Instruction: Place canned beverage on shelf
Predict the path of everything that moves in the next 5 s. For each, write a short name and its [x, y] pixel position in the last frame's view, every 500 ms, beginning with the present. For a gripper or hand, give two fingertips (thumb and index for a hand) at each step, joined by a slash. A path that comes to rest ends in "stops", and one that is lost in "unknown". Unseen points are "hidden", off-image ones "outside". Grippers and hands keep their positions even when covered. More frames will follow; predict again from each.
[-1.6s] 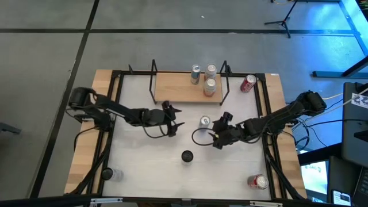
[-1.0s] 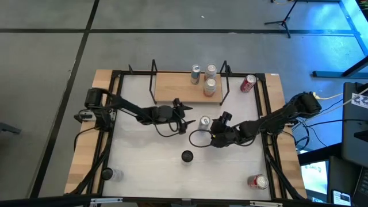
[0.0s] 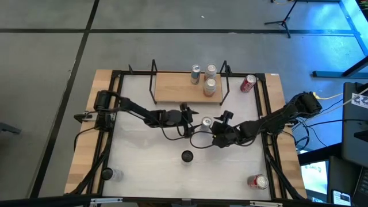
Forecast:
slim silver and blue can: [205, 125] [205, 125] [205, 125] [205, 125] [205, 125] [204, 124] [201, 114] [197, 96] [196, 89] stops
robot's left gripper: [199, 114]/[201, 126] [191, 113]/[194, 124] [180, 115]/[182, 126] [179, 120]/[179, 131] stops
robot's right gripper: [210, 127]/[214, 118] [211, 129]/[215, 119] [212, 127]/[216, 117] [204, 123]/[208, 114] [202, 129]/[206, 116] [202, 124]/[205, 117] [196, 115]/[200, 108] [195, 90]/[199, 83] [194, 85]/[198, 79] stops

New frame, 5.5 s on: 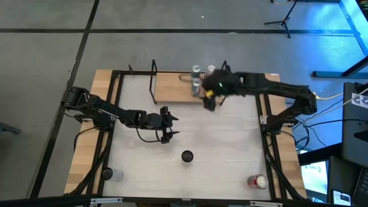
clear can with black lid: [187, 158] [187, 158] [187, 158] [187, 158] [187, 158] [187, 155] [187, 154] [186, 153] [184, 147] stops
robot's left gripper: [179, 121]/[180, 132] [177, 132]/[176, 144] [175, 144]/[173, 156] [172, 150]/[169, 162] [172, 150]/[169, 162] [174, 145]/[173, 158] [180, 147]/[178, 159] [181, 149]/[178, 161] [179, 155]/[175, 167] [176, 137]/[177, 149] [180, 149]/[176, 161]
robot's right gripper: [198, 98]/[202, 86] [210, 133]/[211, 120] [195, 155]/[194, 142] [185, 160]/[185, 146] [184, 163]/[183, 150] [192, 161]/[190, 147] [197, 168]/[198, 155] [189, 156]/[192, 145] [190, 149]/[193, 138] [190, 152]/[193, 140] [191, 149]/[194, 138]

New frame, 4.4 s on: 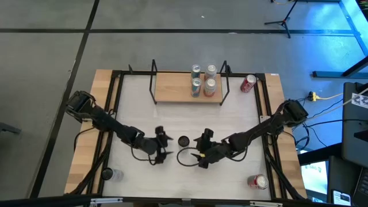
robot's left gripper: [174, 140]/[174, 151] [180, 147]/[177, 159] [178, 148]/[176, 160] [181, 146]/[178, 158] [177, 146]/[175, 159] [172, 146]/[170, 159] [181, 136]/[179, 150] [189, 133]/[186, 146] [190, 134]/[188, 146] [188, 130]/[186, 143] [189, 128]/[184, 145]
robot's right gripper: [191, 152]/[194, 140] [189, 150]/[192, 138] [194, 149]/[197, 137] [190, 148]/[193, 136] [196, 152]/[198, 140] [194, 152]/[196, 140] [201, 155]/[202, 142] [204, 157]/[206, 144] stops

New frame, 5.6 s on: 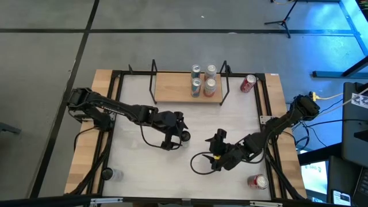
clear can with black lid: [185, 140] [185, 140] [184, 138] [180, 116] [177, 88] [178, 76] [181, 73] stops
human hand: outside outside outside outside outside [153, 204]/[146, 200] [157, 197]/[149, 192] [162, 191]/[155, 186] [162, 190]/[155, 185] [161, 191]/[154, 186] outside
robot's left gripper: [188, 129]/[182, 145] [189, 132]/[184, 146] [188, 132]/[186, 141] [181, 100]/[184, 110] [176, 77]/[180, 86] [178, 66]/[182, 74] [180, 63]/[184, 70] [183, 63]/[186, 70] [183, 63]/[188, 71] [183, 60]/[188, 69] [180, 61]/[184, 71]
robot's right gripper: [203, 154]/[205, 141] [203, 153]/[205, 141] [203, 153]/[205, 140] [203, 151]/[206, 138] [203, 147]/[206, 134] [202, 140]/[207, 128] [201, 131]/[206, 120] [200, 132]/[206, 120] [200, 135]/[205, 123] stops

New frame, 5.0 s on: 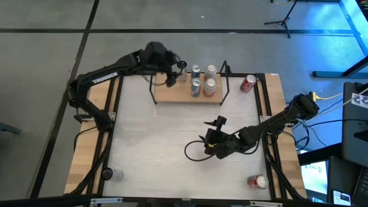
robot's left gripper: [179, 63]/[183, 74] [169, 96]/[171, 107] [163, 131]/[160, 143] [139, 146]/[137, 158] [114, 160]/[114, 172] [108, 162]/[109, 174] [108, 166]/[107, 179] [108, 166]/[107, 179] [108, 165]/[107, 178] [116, 163]/[112, 177] [128, 162]/[123, 179]
robot's right gripper: [199, 135]/[204, 123] [199, 136]/[203, 124] [198, 140]/[201, 128] [189, 145]/[191, 131] [184, 149]/[185, 135] stops

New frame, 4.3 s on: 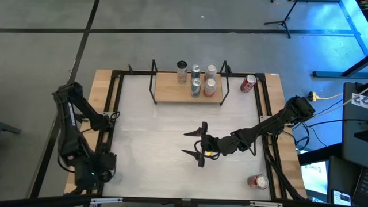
clear can with black lid: [112, 177] [112, 177] [112, 177] [112, 177] [112, 177] [112, 177] [121, 172] [132, 166] [152, 151] [166, 140] [168, 142]
robot's left gripper: [110, 165]/[106, 178] [122, 166]/[118, 180] [131, 161]/[125, 180] [127, 169]/[121, 188] [106, 165]/[104, 183] [108, 167]/[108, 185] [111, 170]/[110, 181] [129, 161]/[127, 172] [158, 138]/[156, 149] [168, 135]/[166, 144] [171, 134]/[169, 146]
robot's right gripper: [182, 149]/[184, 135] [182, 149]/[184, 135] [182, 149]/[185, 135] [183, 149]/[185, 136] [183, 149]/[186, 136] [183, 149]/[186, 136] [183, 149]/[186, 136] [186, 152]/[189, 139] [189, 152]/[193, 139] stops

